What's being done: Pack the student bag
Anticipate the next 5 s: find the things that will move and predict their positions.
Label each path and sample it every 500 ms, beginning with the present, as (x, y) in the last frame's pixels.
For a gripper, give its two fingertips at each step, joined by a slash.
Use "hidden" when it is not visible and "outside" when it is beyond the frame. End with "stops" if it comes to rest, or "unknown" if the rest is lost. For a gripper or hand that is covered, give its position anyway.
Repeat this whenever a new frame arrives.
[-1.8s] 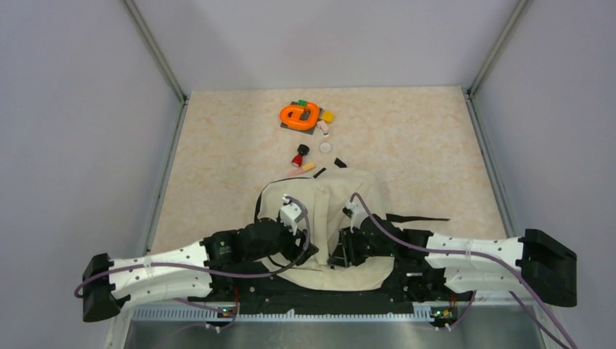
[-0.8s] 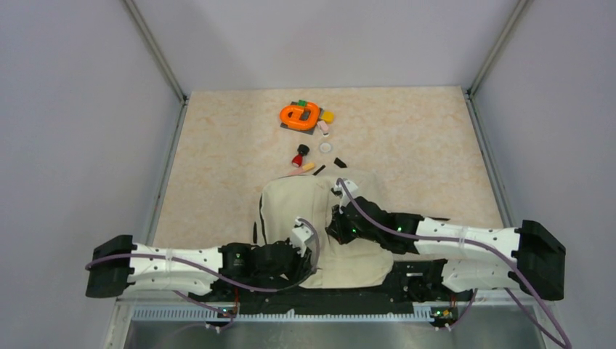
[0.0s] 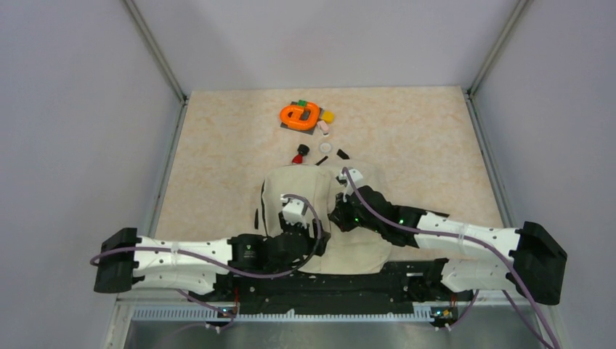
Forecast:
robot's left gripper: (308, 228)/(329, 234) (312, 225)/(330, 228) (322, 229)/(322, 229) (318, 231)/(318, 231) (308, 228)/(316, 229) (303, 204)/(324, 206) (306, 204)/(319, 206) (304, 209)/(304, 209) stops
robot's right gripper: (330, 215)/(331, 215) (330, 214)/(330, 214) (329, 207)/(329, 207) (339, 175)/(340, 175) (333, 169)/(334, 169) (332, 157)/(347, 151) (343, 170)/(358, 165) (325, 200)/(339, 195) (313, 211)/(328, 204) (308, 213)/(325, 205) (305, 217)/(320, 208)

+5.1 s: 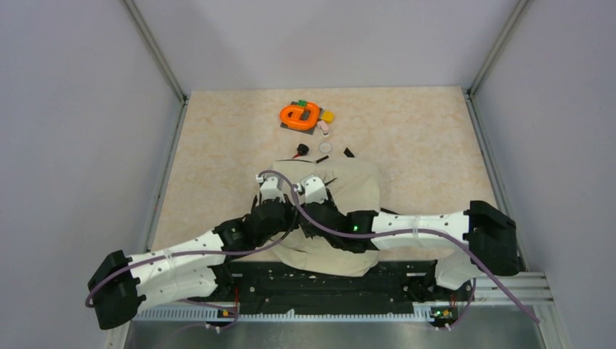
red and black stamp: (299, 154) (299, 154) (299, 154) (299, 154) (299, 154) (299, 154) (299, 154) (299, 154) (299, 154) (295, 148) (288, 138)
robot's left gripper: (302, 212)/(302, 212) (301, 213)/(301, 213) (315, 213)/(315, 213) (322, 211)/(332, 215) (327, 218)/(329, 219) (319, 213)/(328, 215) (282, 150)/(307, 151) (286, 137)/(307, 136) (295, 143)/(313, 144) (298, 145)/(308, 147) (289, 129)/(300, 130)
robot's right gripper: (303, 218)/(319, 208) (315, 215)/(319, 213) (336, 205)/(336, 205) (336, 207)/(337, 207) (336, 207)/(337, 207) (337, 207)/(338, 206) (341, 206)/(342, 205) (344, 203)/(345, 203) stops

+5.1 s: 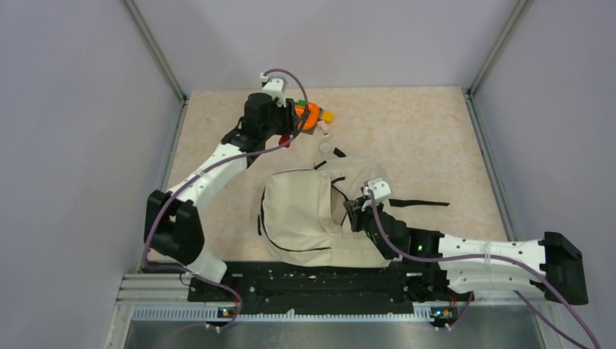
red and black stamp: (287, 136) (305, 167) (322, 198) (333, 209) (341, 215) hidden hidden hidden hidden hidden hidden
robot's left gripper: (288, 119)/(299, 120) (309, 179)/(318, 181) (327, 193)/(334, 191) (334, 193)/(342, 190) (339, 199)/(347, 196) (327, 202)/(343, 196) (308, 178)/(332, 176) (307, 135)/(329, 131) (317, 120)/(336, 114) (313, 128)/(329, 123) (316, 132)/(322, 131)
robot's right gripper: (346, 200)/(347, 200) (347, 199)/(347, 198) (346, 198)/(346, 198) (345, 198)/(345, 198) (347, 198)/(347, 198) (348, 196)/(349, 196) (346, 202)/(347, 201) (352, 219)/(353, 219) stops

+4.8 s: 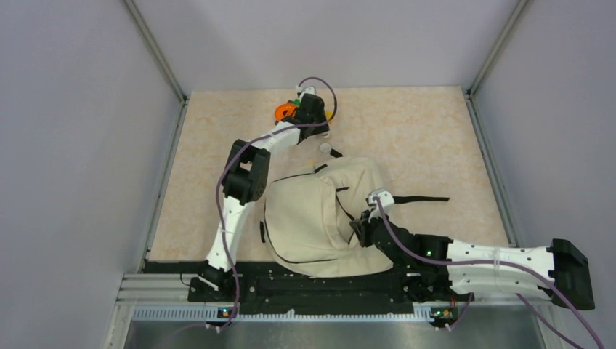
small pink and white stapler: (324, 130) (319, 155) (313, 180) (310, 204) (320, 220) hidden hidden (347, 215) stops
robot's left gripper: (318, 129)/(326, 127) (311, 134)/(316, 133) (302, 131)/(308, 130) (308, 206)/(313, 208) (319, 217)/(324, 218) (337, 205)/(342, 205) (339, 204)/(351, 204) (308, 193)/(329, 193) (299, 141)/(321, 138) (319, 108)/(339, 105) (318, 115)/(337, 112)
robot's right gripper: (352, 221)/(352, 221) (352, 221)/(352, 220) (345, 210)/(345, 210) (343, 206)/(344, 206) (343, 205)/(343, 205) (343, 205)/(344, 205) (344, 203)/(344, 203) (346, 203)/(346, 203) (354, 212)/(355, 212) (352, 212)/(352, 212) (348, 212)/(349, 212)

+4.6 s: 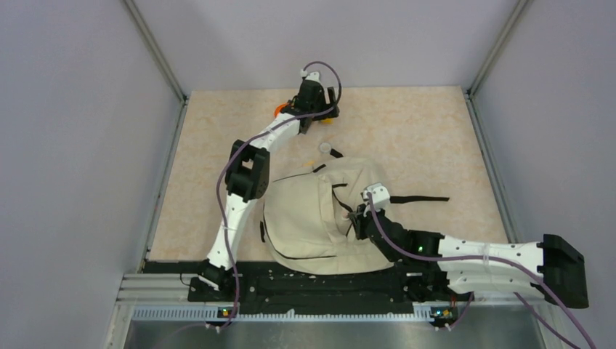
yellow and grey sharpener: (326, 116) (328, 116) (329, 117) (330, 118) (334, 116) (332, 121) (323, 141) (322, 142) (322, 142) (322, 143) hidden
robot's left gripper: (318, 114)/(337, 111) (319, 112)/(337, 109) (319, 115)/(337, 110) (321, 117)/(333, 111) (326, 119)/(331, 116) (324, 125)/(328, 123) (312, 149)/(316, 147) (303, 149)/(322, 144) (312, 136)/(333, 134) (313, 141)/(332, 142) (313, 144)/(326, 145)

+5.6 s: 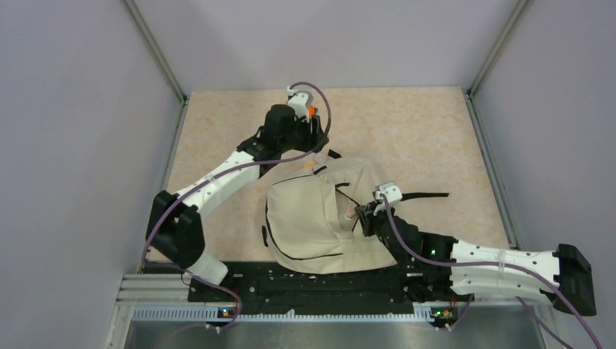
cream backpack: (330, 217) (331, 216) (332, 216) (332, 215) (333, 214) (335, 213) (360, 205) (389, 197) (396, 192) (387, 190) (388, 191)
yellow and grey sharpener: hidden (336, 200) (349, 204) hidden hidden (350, 195) (373, 187) (395, 176) (402, 172) stops
robot's left gripper: (313, 137)/(327, 140) (328, 204)/(338, 210) (341, 202)/(351, 205) (343, 197)/(359, 200) (322, 191)/(343, 196) (258, 207)/(287, 205) (301, 211)/(301, 211) (365, 189)/(365, 189) (317, 165)/(337, 173) (288, 159)/(308, 165) (286, 170)/(302, 175)
robot's right gripper: (358, 205)/(358, 205) (359, 199)/(359, 199) (356, 201)/(357, 201) (358, 201)/(359, 200) (362, 198)/(363, 198) (363, 194)/(364, 193) (386, 173)/(386, 173) (431, 152)/(432, 152) (414, 155)/(415, 155) (412, 160)/(413, 160) (412, 161)/(413, 161)

